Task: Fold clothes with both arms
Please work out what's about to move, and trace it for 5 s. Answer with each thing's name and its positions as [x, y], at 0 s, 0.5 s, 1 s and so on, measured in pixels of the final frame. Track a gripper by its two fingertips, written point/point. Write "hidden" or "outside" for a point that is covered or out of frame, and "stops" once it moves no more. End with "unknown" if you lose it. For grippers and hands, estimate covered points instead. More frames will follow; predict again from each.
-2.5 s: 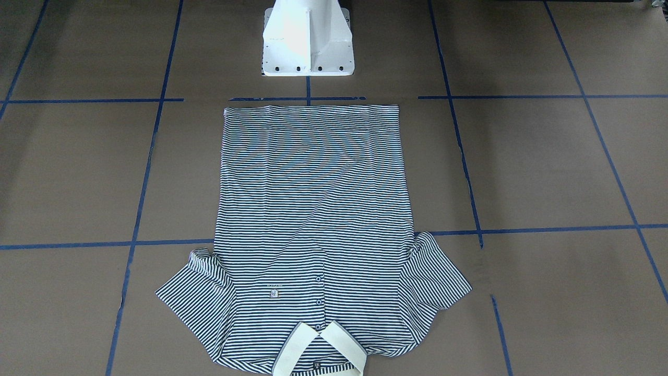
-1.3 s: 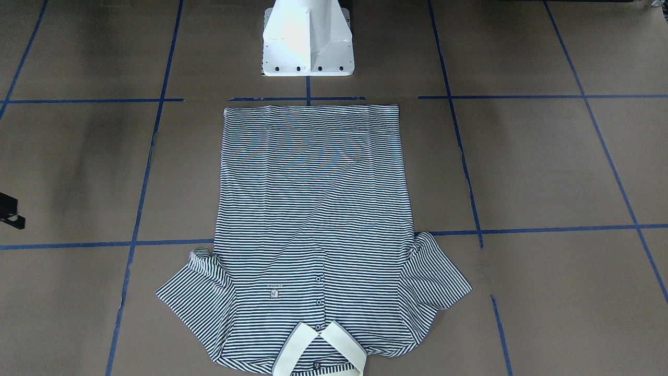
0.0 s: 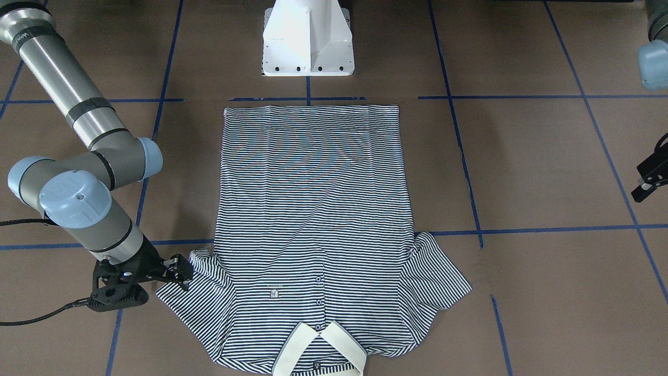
robot's right gripper: [186, 288]/[144, 296] [184, 289]/[145, 295] [178, 291]/[151, 296] [168, 295]/[167, 296] [197, 288]/[196, 288] [261, 279]/[259, 280] [284, 287]/[283, 288] [305, 281]/[288, 286] [332, 268]/[291, 278] [287, 283]/[243, 295] [264, 275]/[222, 287]

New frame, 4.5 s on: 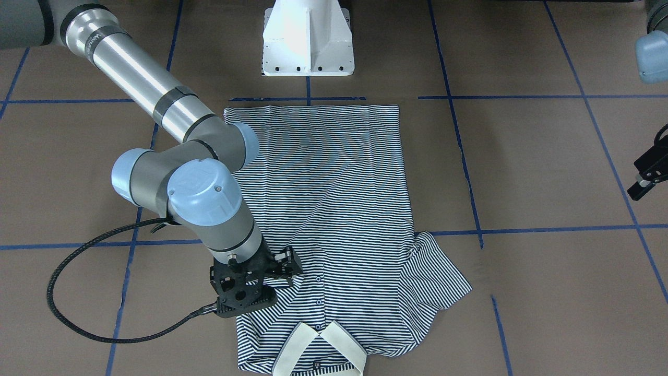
robot's left gripper: outside/[634, 198] outside/[633, 197] outside/[633, 197] outside/[633, 197] outside/[633, 197] outside/[633, 198] outside/[633, 200] [609, 232]/[562, 225] [533, 268]/[492, 268] [490, 284]/[452, 288] [482, 289]/[445, 292]
robot's right gripper: [291, 283]/[246, 294] [264, 275]/[223, 287] [265, 270]/[225, 283] [269, 266]/[230, 278] [279, 258]/[241, 271] [300, 239]/[263, 252] [311, 223]/[275, 236] [288, 204]/[244, 212] [236, 191]/[187, 199] [232, 195]/[183, 204] [235, 200]/[187, 209]

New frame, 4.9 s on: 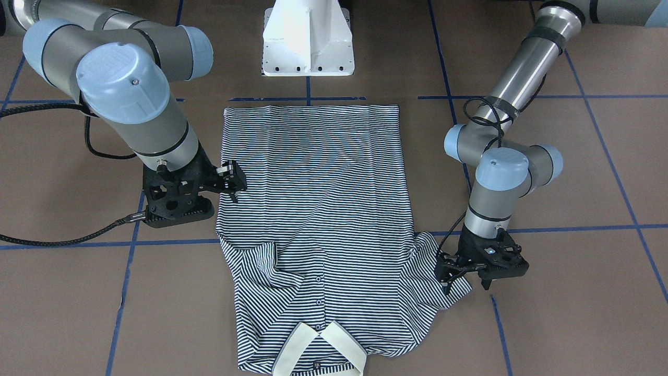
robot's left gripper: [482, 289]/[446, 292] [482, 290]/[445, 291] [481, 291]/[447, 291] [478, 291]/[447, 291] [476, 290]/[448, 291] [463, 292]/[455, 292] [433, 284]/[432, 284] [366, 278]/[365, 278] [345, 287]/[344, 287] [352, 286]/[329, 289] [365, 248]/[325, 250]
robot's right gripper: [234, 199]/[186, 208] [236, 203]/[189, 213] [237, 204]/[189, 213] [238, 204]/[190, 213] [238, 203]/[191, 213] [239, 203]/[192, 213] [239, 202]/[192, 212] [240, 200]/[193, 209] [241, 199]/[194, 208] [241, 198]/[194, 208] [249, 177]/[205, 182]

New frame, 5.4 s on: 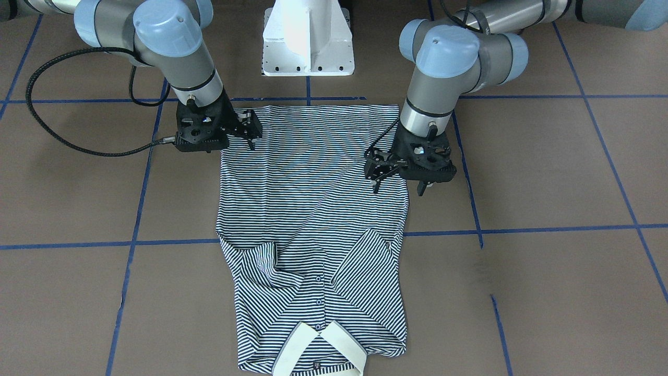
robot's left gripper: [416, 195]/[375, 192] [462, 152]/[420, 145] [461, 138]/[420, 129] [461, 136]/[420, 127] [462, 136]/[420, 127] [462, 136]/[420, 127] [461, 136]/[420, 127] [447, 125]/[409, 122] [441, 120]/[403, 118] stops
robot's right gripper: [252, 148]/[212, 151] [255, 127]/[222, 128] [249, 116]/[218, 116] [248, 115]/[217, 113] [246, 117]/[219, 115] [236, 120]/[226, 119] [232, 120]/[232, 120] [232, 119]/[231, 119] [240, 118]/[219, 116] [240, 116]/[207, 113] [242, 112]/[210, 108]

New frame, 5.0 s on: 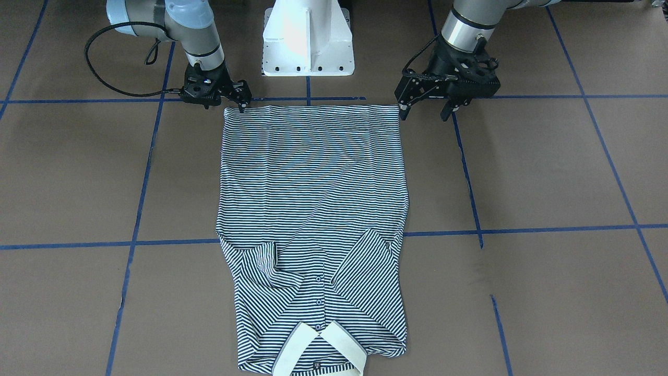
robot's left gripper: [441, 120]/[403, 118] [441, 119]/[403, 118] [441, 119]/[403, 118] [440, 119]/[402, 117] [440, 119]/[402, 117] [414, 103]/[380, 106] [406, 93]/[378, 102] [411, 100]/[384, 111] [408, 101]/[380, 112] [406, 102]/[381, 113] [403, 106]/[382, 114]
robot's right gripper: [242, 112]/[210, 108] [243, 110]/[211, 107] [242, 112]/[212, 108] [232, 112]/[225, 112] [230, 111]/[229, 111] [233, 107]/[232, 107] stops

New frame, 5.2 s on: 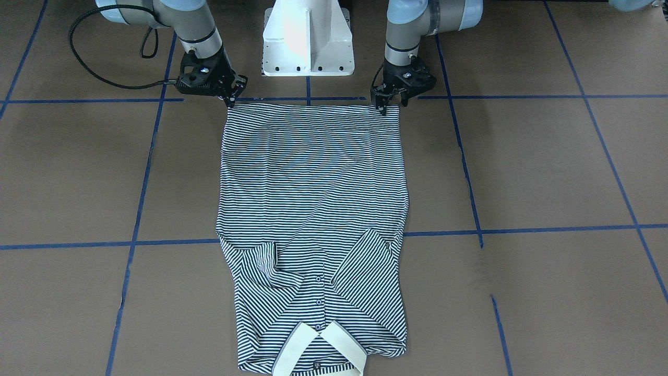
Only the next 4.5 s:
striped polo shirt: [314, 235] [315, 234] [315, 232] [313, 226] [312, 219] [312, 211] [312, 204] [313, 208] [315, 221] [316, 226]
robot's left gripper: [402, 107]/[383, 114] [397, 108]/[385, 113] [389, 109]/[388, 110] [383, 100]/[382, 100] [376, 58]/[375, 58] [374, 39]/[373, 39] [389, 71]/[388, 71] [405, 137]/[404, 137] [417, 200]/[416, 200] [424, 232]/[423, 232]
robot's right gripper: [232, 106]/[232, 106] [232, 106]/[231, 106] [231, 107]/[230, 107] [225, 95]/[224, 95] [215, 60]/[215, 60] [215, 50]/[214, 50] [213, 98]/[213, 98] [208, 164]/[208, 164] [215, 231]/[214, 231] [222, 271]/[221, 271]

